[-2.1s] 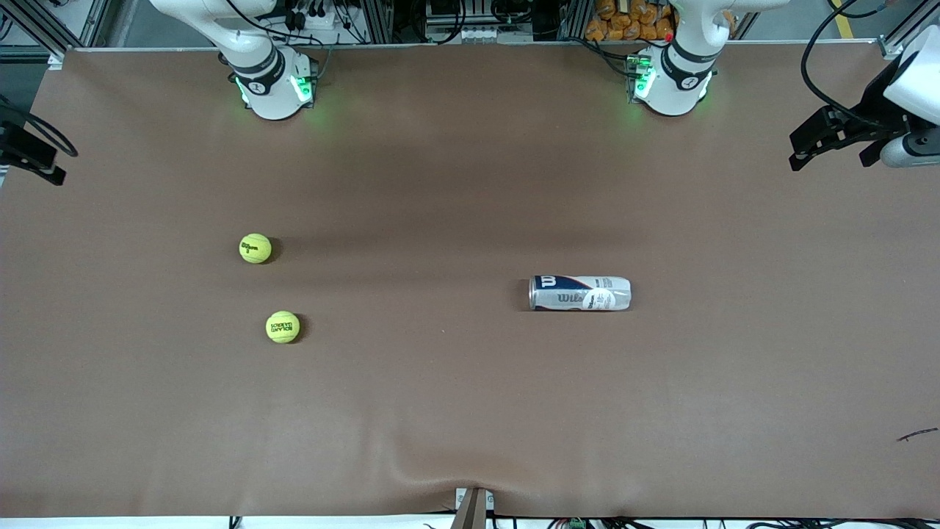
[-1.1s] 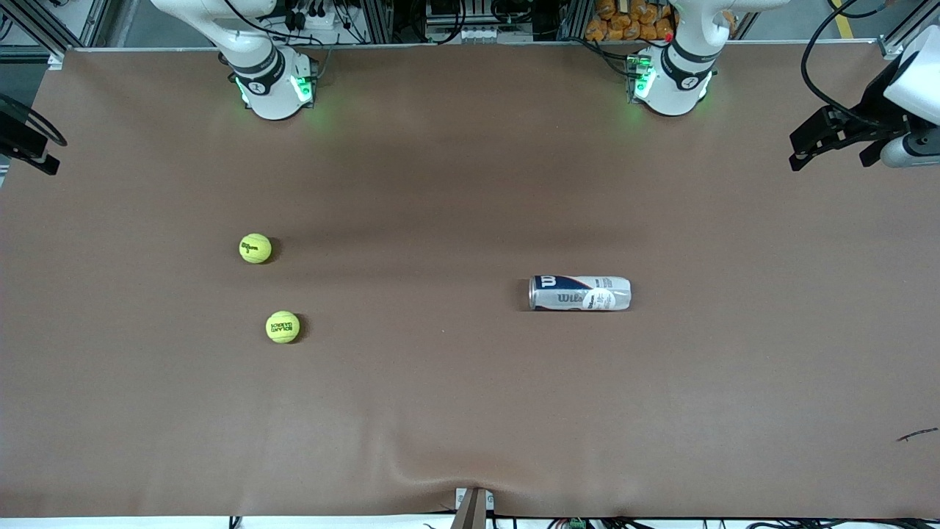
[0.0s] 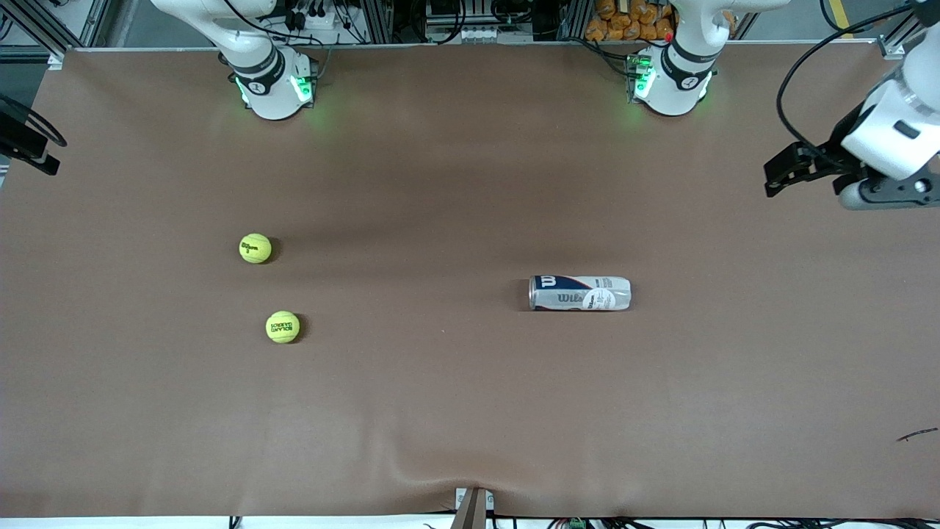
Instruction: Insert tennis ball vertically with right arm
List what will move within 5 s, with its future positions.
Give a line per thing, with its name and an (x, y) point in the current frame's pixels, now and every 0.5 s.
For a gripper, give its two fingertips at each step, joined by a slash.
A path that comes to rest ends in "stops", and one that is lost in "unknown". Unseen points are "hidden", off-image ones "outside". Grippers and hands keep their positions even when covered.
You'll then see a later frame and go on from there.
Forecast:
robot's left gripper: (770, 192)/(834, 189) (734, 207)/(795, 207) (703, 229)/(761, 231) (674, 245)/(731, 250) (633, 267)/(685, 276) (616, 275)/(660, 295) (592, 265)/(621, 297) (576, 261)/(589, 296) (578, 264)/(587, 299) (582, 265)/(590, 300) (578, 271)/(584, 306)

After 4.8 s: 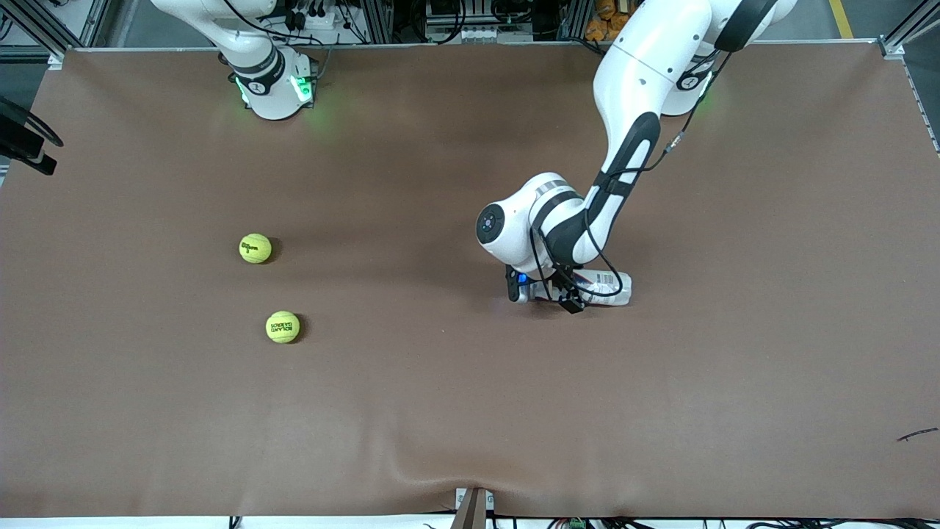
white and blue tennis ball can: (580, 289) (579, 292) (574, 296) (544, 301) (508, 306) (478, 313) (452, 317) (433, 316) (425, 319) (419, 320) (411, 319)
robot's left gripper: (579, 268)/(586, 303) (579, 274)/(583, 308) (579, 282)/(581, 306) (551, 287)/(553, 310) (512, 296)/(512, 320) (473, 301)/(477, 325) (452, 311)/(457, 334) (430, 312)/(438, 335) (419, 315)/(430, 338) (412, 317)/(424, 340) (404, 317)/(418, 340)
robot's right gripper: outside/(52, 169) outside/(52, 169) outside/(51, 169) outside/(51, 169) outside/(52, 170) outside/(59, 177) (62, 240)/(118, 241) (131, 302)/(179, 302) (194, 325)/(235, 326) (249, 330)/(289, 332) (259, 328)/(293, 330)

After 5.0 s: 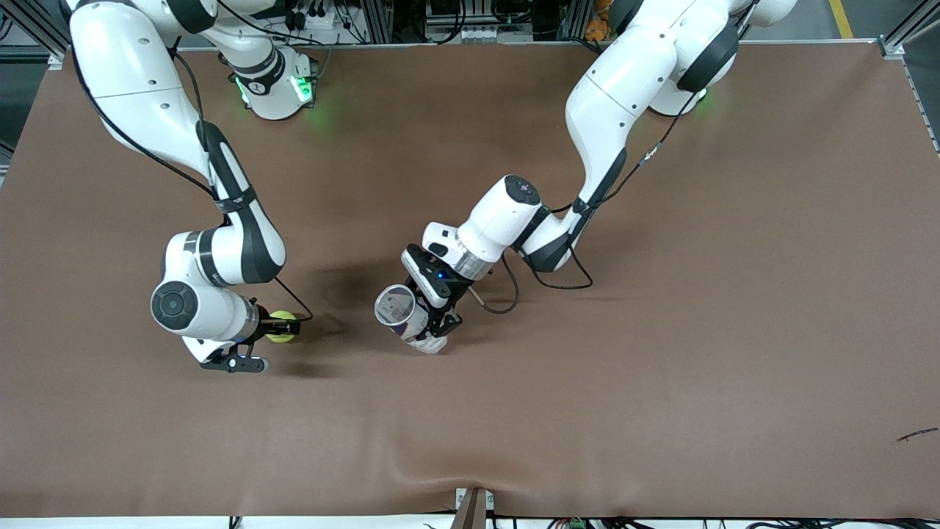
yellow tennis ball: (280, 326) (275, 332) (266, 328) (295, 314) (363, 292) (398, 275) (409, 271) (407, 281) (409, 302) (414, 316) (414, 314)
robot's left gripper: (403, 317)/(418, 339) (393, 305)/(409, 327) (392, 302)/(411, 329) (393, 299)/(417, 331) (400, 295)/(423, 326) (401, 293)/(425, 324) (412, 291)/(435, 322) stops
robot's right gripper: (260, 328)/(293, 330) (260, 335)/(286, 337) (249, 332)/(276, 334) (275, 314)/(302, 324) (348, 289)/(373, 305) (381, 271)/(405, 289) (390, 267)/(414, 285) (390, 277)/(413, 295) (383, 276)/(416, 305) (326, 285)/(361, 316) (206, 293)/(248, 312)

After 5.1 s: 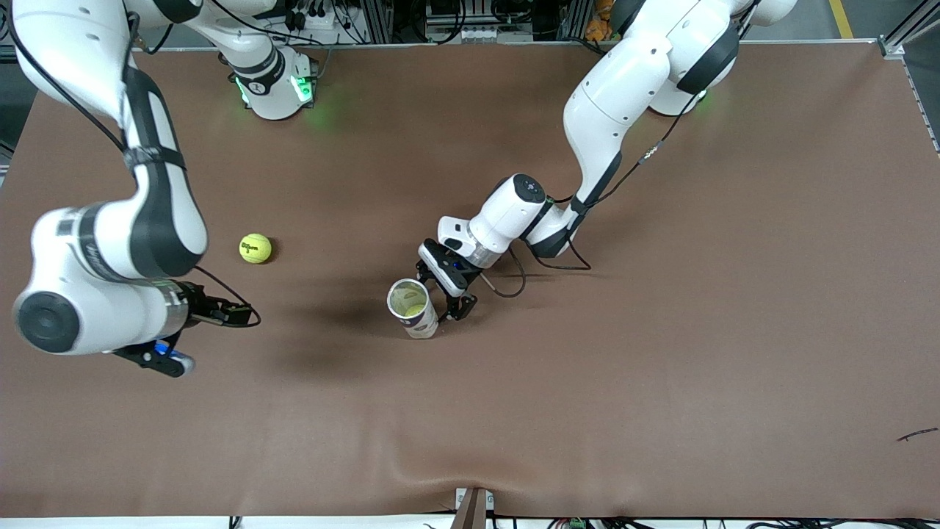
yellow tennis ball: (256, 248) (256, 248) (256, 248) (256, 249) (255, 253) (282, 261) (332, 267) (387, 275) (411, 299) (410, 306) (413, 309)
robot's right gripper: (202, 291)/(246, 307) (206, 274)/(245, 287) (222, 248)/(259, 259) (236, 241)/(269, 251) (240, 248)/(263, 255) (240, 261)/(263, 271) (322, 255)/(345, 272) (374, 263)/(395, 282) (399, 287)/(418, 306) (395, 266)/(428, 295) (287, 308)/(321, 334)

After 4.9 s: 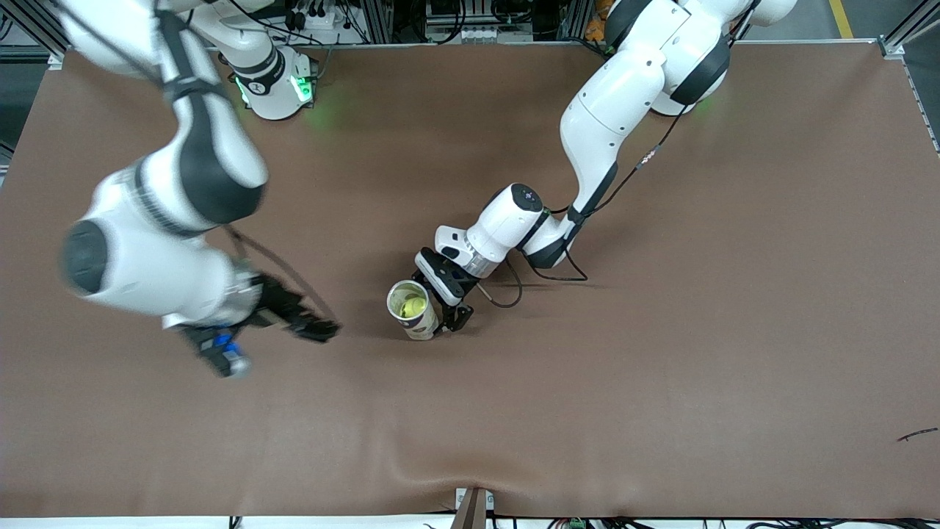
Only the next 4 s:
robot's left gripper: (411, 302)/(434, 333) (415, 299)/(438, 329) (434, 293)/(457, 322) (474, 283)/(500, 314) (562, 284)/(599, 316) (668, 292)/(719, 318) (752, 219)/(816, 236) (805, 180)/(870, 186) (800, 154)/(863, 151)
robot's right gripper: (304, 300)/(338, 329) (163, 339)/(206, 348) (51, 257)/(110, 260) (18, 159)/(83, 164) (17, 173)/(88, 179) outside/(61, 157) outside/(56, 143) stops

